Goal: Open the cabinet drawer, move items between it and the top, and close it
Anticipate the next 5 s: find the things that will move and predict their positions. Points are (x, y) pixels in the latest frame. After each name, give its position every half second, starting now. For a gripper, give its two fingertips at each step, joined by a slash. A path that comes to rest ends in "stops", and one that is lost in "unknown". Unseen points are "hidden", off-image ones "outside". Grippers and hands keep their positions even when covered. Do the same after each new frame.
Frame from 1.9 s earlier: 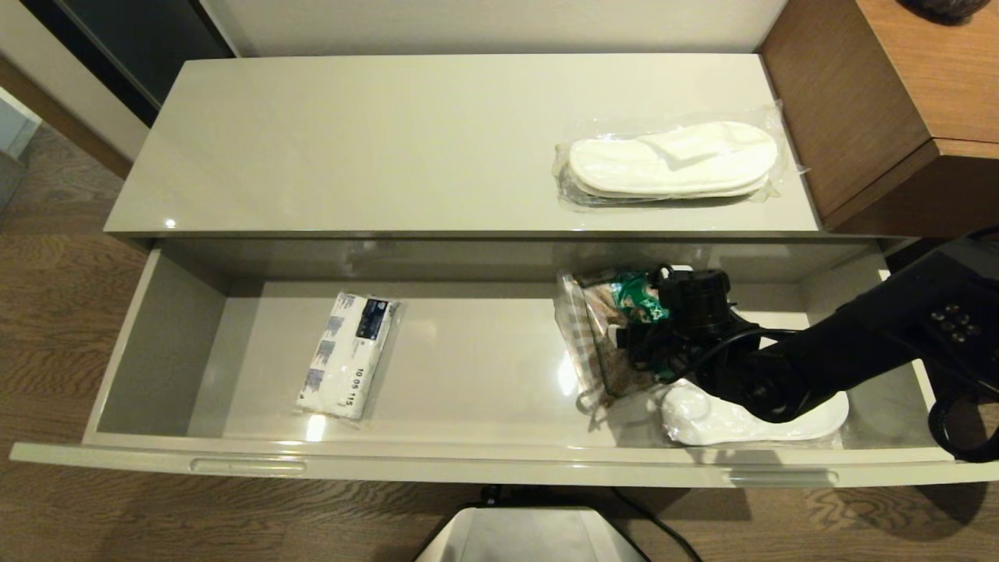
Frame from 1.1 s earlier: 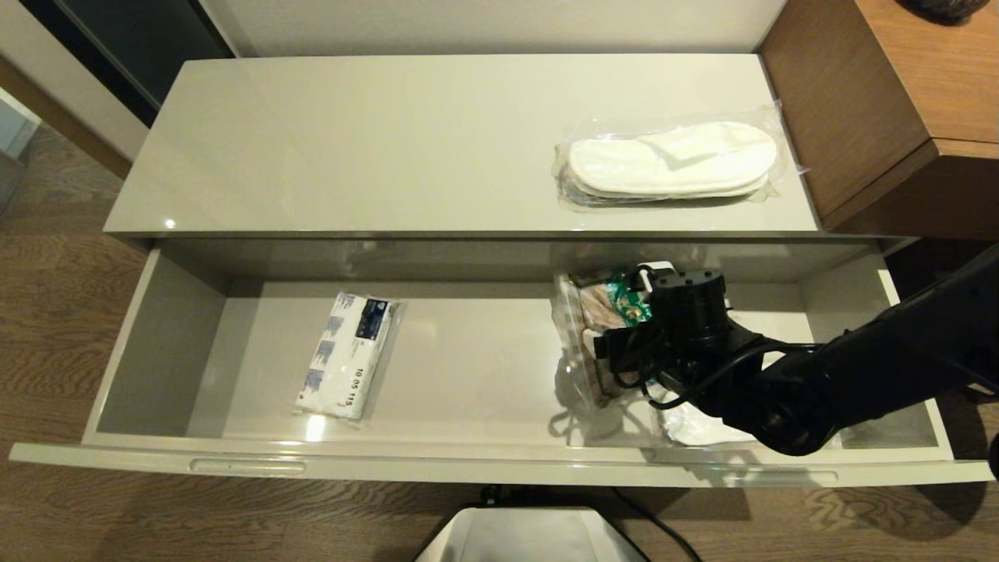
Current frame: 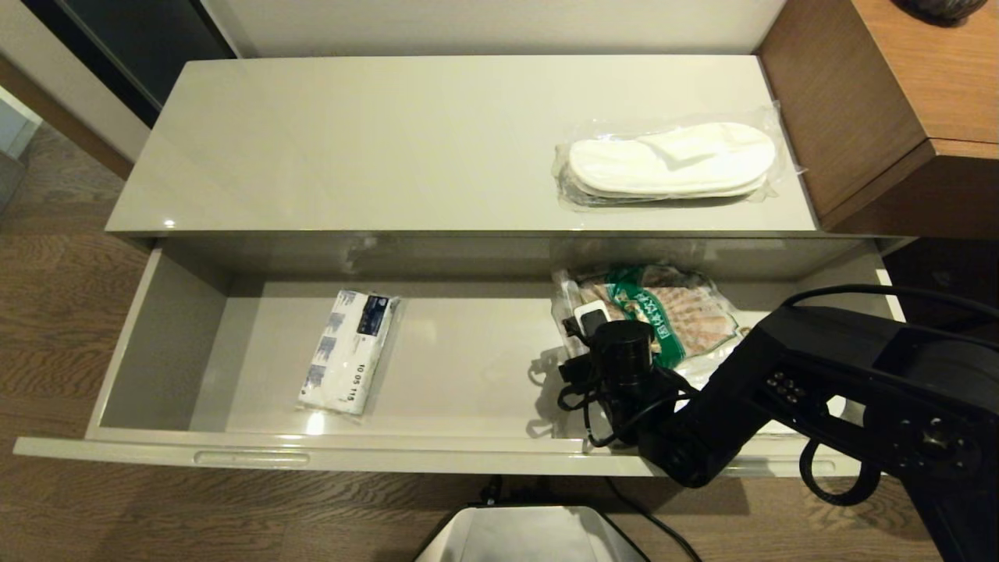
green and brown snack bag: (648, 334) (649, 333) (663, 334) (679, 335) (688, 329) (697, 324) (685, 334) (667, 347) stops
robot's right gripper: (558, 358)/(616, 335) (569, 362)/(621, 337) (601, 349)/(629, 337) (647, 334)/(664, 330) (668, 320)/(679, 319) (686, 320)/(691, 320) (703, 305)/(708, 305) (755, 278)/(757, 279) (760, 290)/(763, 290) (662, 331)/(690, 326) (627, 372)/(682, 358)

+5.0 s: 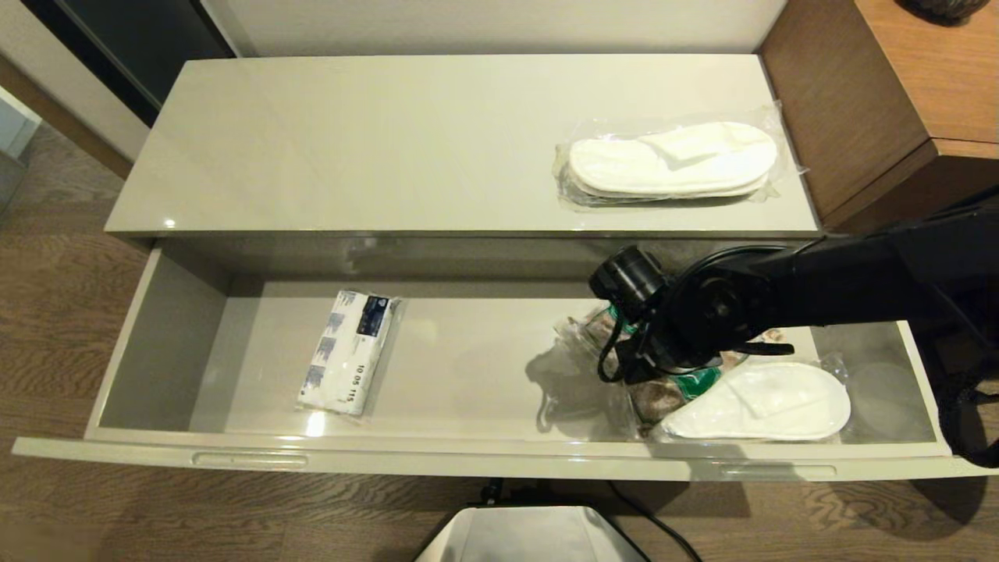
green and brown snack bag: (662, 350) (664, 349) (674, 348) (692, 347) (689, 347) (690, 348) (697, 346) (707, 343) (713, 342) (719, 333) (727, 319)
robot's right gripper: (627, 372)/(682, 358) (614, 377)/(675, 359) (614, 354)/(675, 333) (624, 359)/(685, 337) (604, 371)/(664, 346) (607, 375)/(667, 350) (623, 370)/(683, 348) (635, 362)/(696, 342) (649, 357)/(691, 342) (663, 343)/(685, 335) (697, 318)/(709, 314)

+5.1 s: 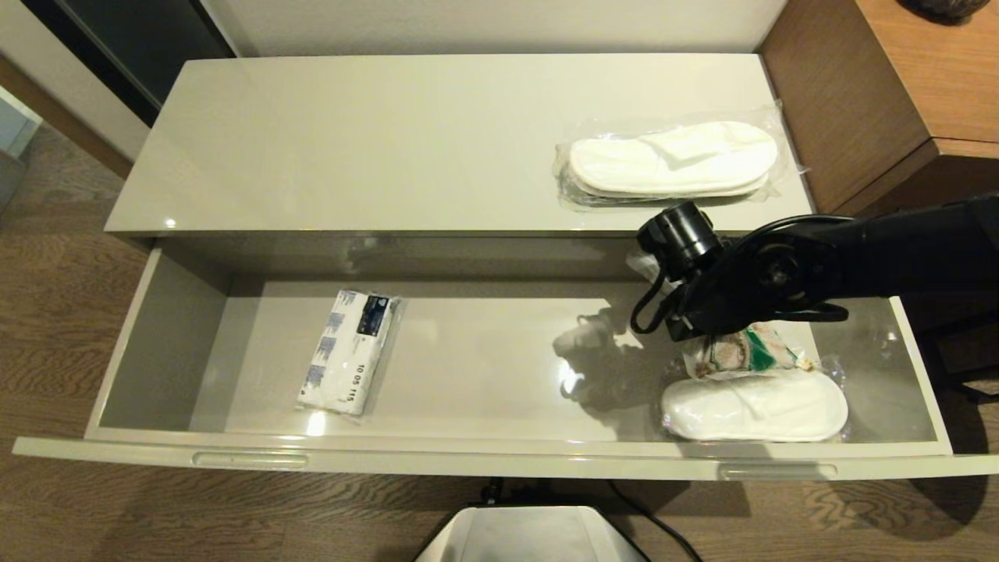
green and brown snack bag: (729, 315) (725, 308) (771, 295) (830, 255) (856, 232) (875, 199) (861, 229) (888, 187) (920, 119) (868, 97) (827, 105)
robot's right gripper: (701, 314)/(712, 310) (724, 308)/(734, 304) (805, 297)/(813, 296) (873, 235)/(882, 233) (901, 213)/(910, 212) (925, 170)/(933, 170) (931, 209)/(938, 210) (960, 124)/(967, 126) outside outside (874, 26)/(877, 27)

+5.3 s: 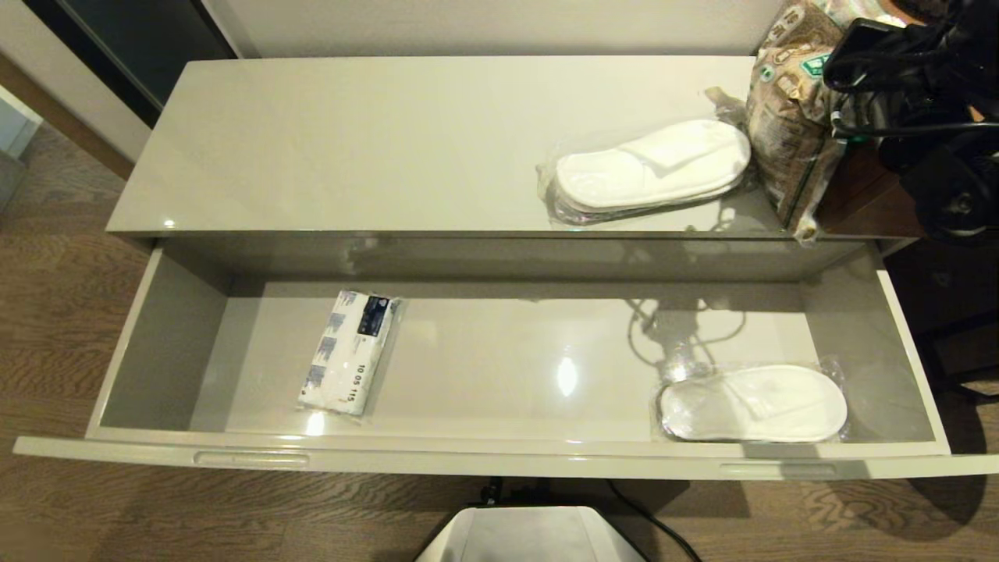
green and brown snack bag: (805, 109) (802, 109) (802, 108) (800, 108) (785, 112) stops
robot's right gripper: (865, 45)/(868, 45) (864, 50)/(867, 51) (917, 13)/(921, 13) (904, 36)/(907, 36) (849, 80)/(851, 80) (853, 68)/(892, 68) (830, 64)/(911, 62) (819, 72)/(916, 63) (840, 54)/(956, 42) (885, 42)/outside (974, 51)/outside

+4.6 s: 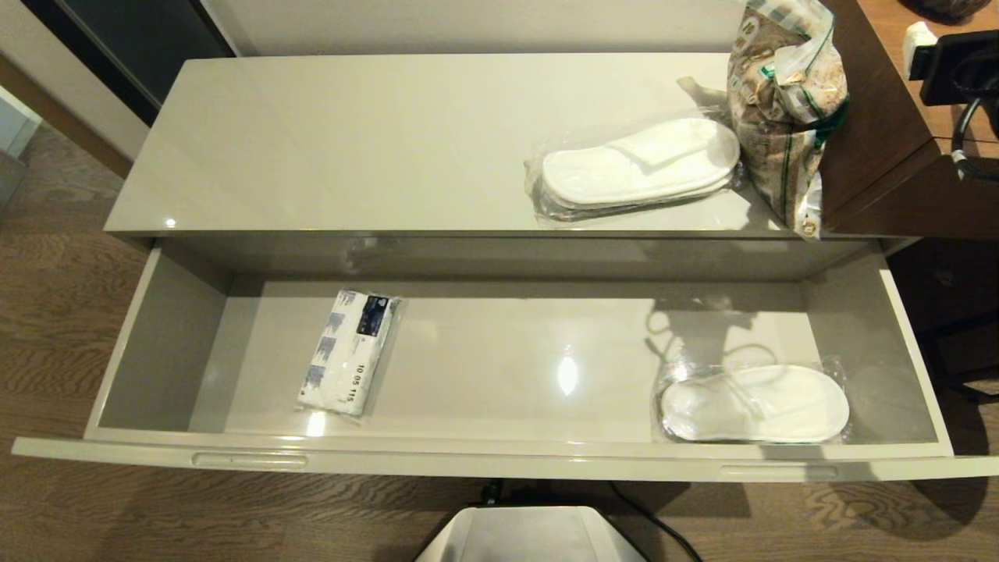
robot's right gripper: (899, 35)/outside (997, 73)/outside outside outside outside outside outside outside outside outside outside

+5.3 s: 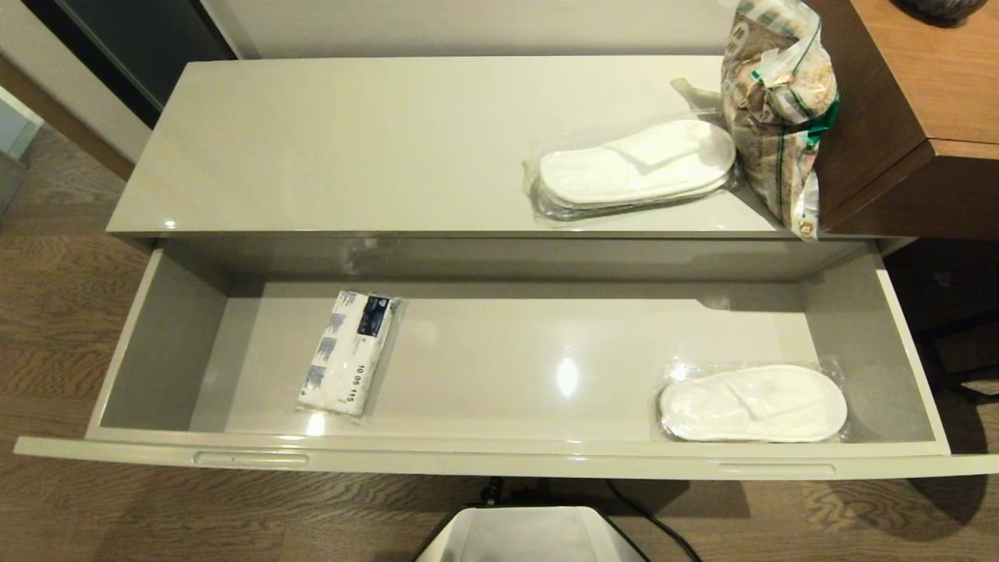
green and brown snack bag: (780, 111) (780, 111) (780, 111) (780, 111) (780, 111) (780, 111) (779, 108) (779, 106) (840, 84) (916, 56) (908, 84)
plastic-wrapped white slippers: (637, 165) (637, 165) (637, 165) (637, 165) (637, 165) (637, 165) (645, 165) (654, 177) stops
robot's right gripper: outside outside (800, 176)/(807, 175) (779, 131)/(849, 121) (751, 130)/(844, 109) (747, 142)/(839, 117) (725, 164)/(805, 146) (751, 159)/(790, 150) (803, 106)/(842, 96) (885, 64)/(934, 52) (953, 125)/outside

